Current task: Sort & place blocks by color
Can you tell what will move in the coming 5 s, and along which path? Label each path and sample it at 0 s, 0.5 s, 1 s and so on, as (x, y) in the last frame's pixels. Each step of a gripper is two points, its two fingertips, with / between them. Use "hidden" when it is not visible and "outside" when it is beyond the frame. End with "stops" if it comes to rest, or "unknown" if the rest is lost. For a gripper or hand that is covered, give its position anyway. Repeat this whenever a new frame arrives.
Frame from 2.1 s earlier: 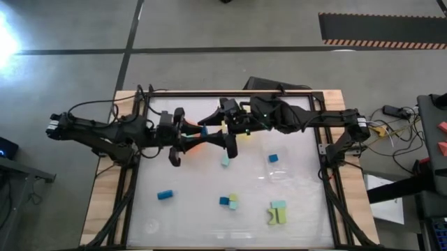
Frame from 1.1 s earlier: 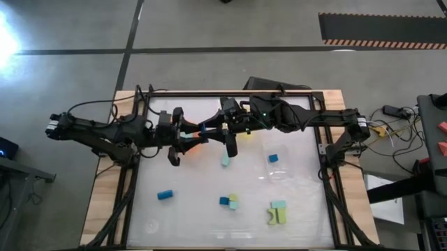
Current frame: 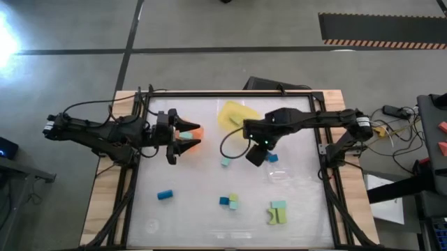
blue triangular block: (267, 153) (283, 157) (286, 156) (286, 153) (286, 153) hidden hidden hidden (286, 153) stops
robot's left gripper: (200, 127)/(201, 140) (201, 127)/(201, 140) (201, 127)/(202, 140) (200, 134)/(202, 145) (193, 152)/(197, 160) (195, 161)/(198, 170) stops
robot's right gripper: (258, 154)/(261, 150) (277, 158)/(281, 155) (278, 154)/(284, 151) (271, 151)/(278, 148) (256, 149)/(262, 146) (241, 168)/(245, 163) (247, 191)/(249, 183) (236, 195)/(240, 186) (232, 199)/(236, 190) (231, 195)/(236, 187) (230, 193)/(235, 184)

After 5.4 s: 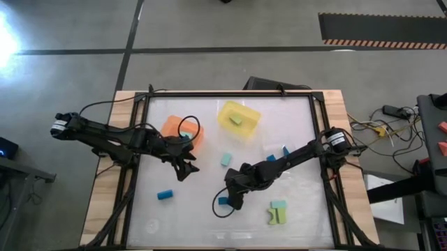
robot's right gripper: (230, 194)/(234, 185) (228, 194)/(232, 185) (230, 194)/(233, 185) (231, 191)/(233, 186) (229, 182)/(231, 177) (231, 134)/(233, 129) (246, 119)/(249, 115) (248, 123)/(251, 119) stops

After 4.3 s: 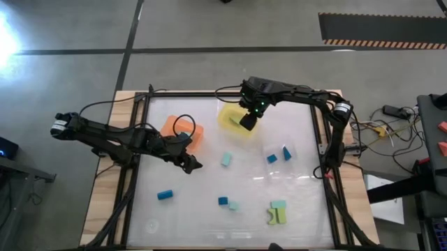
teal rectangular block: (226, 160) (226, 160) (226, 160) (226, 160) (226, 160) hidden hidden hidden hidden (212, 143) hidden
robot's left gripper: (196, 161)/(202, 166) (196, 160)/(202, 166) (196, 159)/(203, 164) (211, 154)/(217, 159) (213, 153)/(221, 160) (221, 154)/(229, 161) (222, 156)/(230, 162) (224, 156)/(228, 159) (224, 151)/(225, 156) (196, 132)/(198, 137) (170, 126)/(174, 128)
robot's right gripper: (247, 122)/(250, 118) (248, 122)/(250, 119) (246, 120)/(252, 114) (252, 118)/(258, 113) (252, 123)/(258, 119) (251, 121)/(258, 116) (251, 121)/(258, 116) (252, 120)/(259, 115) (252, 118)/(259, 113) stops

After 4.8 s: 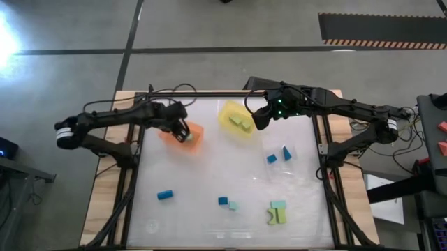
blue cylinder block: (165, 195) (165, 195) (165, 195) (165, 195) (165, 195) (165, 195) (165, 195) hidden hidden hidden (184, 169)
robot's left gripper: (177, 126)/(180, 129) (168, 125)/(173, 128) (168, 127)/(173, 129) (167, 126)/(174, 129) (178, 140)/(183, 145) (170, 174)/(170, 182) (165, 188)/(166, 197) (166, 189)/(166, 198) (165, 189)/(166, 196) (169, 188)/(169, 193) (188, 158)/(190, 163)
robot's right gripper: (252, 116)/(260, 110) (252, 116)/(260, 110) (252, 116)/(260, 110) (252, 116)/(260, 110) (252, 116)/(260, 110) (252, 116)/(260, 111) (253, 116)/(260, 111) (253, 116)/(260, 111) (253, 116)/(260, 111) (251, 127)/(257, 120) (230, 132)/(233, 121)

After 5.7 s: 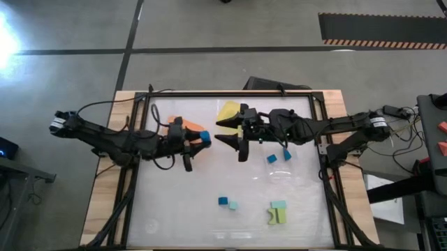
blue cylinder block: (205, 138) (209, 136) (210, 136) (210, 136) (220, 139) (246, 146) (271, 153) (286, 158) hidden (274, 173) hidden
robot's right gripper: (215, 135)/(216, 124) (207, 140)/(209, 128) (207, 140)/(208, 129) (208, 138)/(209, 132) (212, 136)/(213, 130) (255, 142)/(258, 137) (281, 151)/(283, 146) (271, 160)/(274, 155) (275, 166)/(279, 161) (269, 164)/(274, 159) (259, 171)/(264, 169)

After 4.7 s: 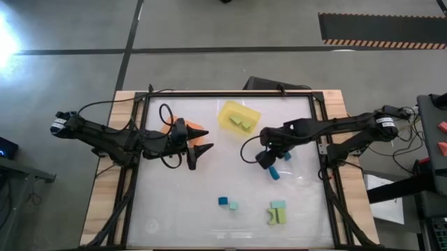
green rectangular block: (281, 215) (281, 215) hidden hidden (281, 215) (282, 216) (283, 217) (275, 201) (252, 160) (251, 109) hidden
robot's left gripper: (209, 133)/(213, 143) (209, 133)/(213, 143) (208, 133)/(213, 144) (208, 133)/(213, 144) (208, 133)/(213, 144) (208, 133)/(213, 144) (208, 133)/(213, 144) (208, 133)/(213, 144) (208, 128)/(213, 138) (209, 120)/(214, 130) (205, 114)/(211, 123)
robot's right gripper: (263, 162)/(268, 158) (265, 188)/(272, 186) (279, 219)/(287, 217) (278, 219)/(289, 216) (276, 219)/(286, 217) (277, 218)/(283, 217) (280, 218)/(285, 217) (279, 214)/(284, 213) (252, 161)/(256, 160) (250, 111)/(254, 110) (241, 105)/(244, 103)

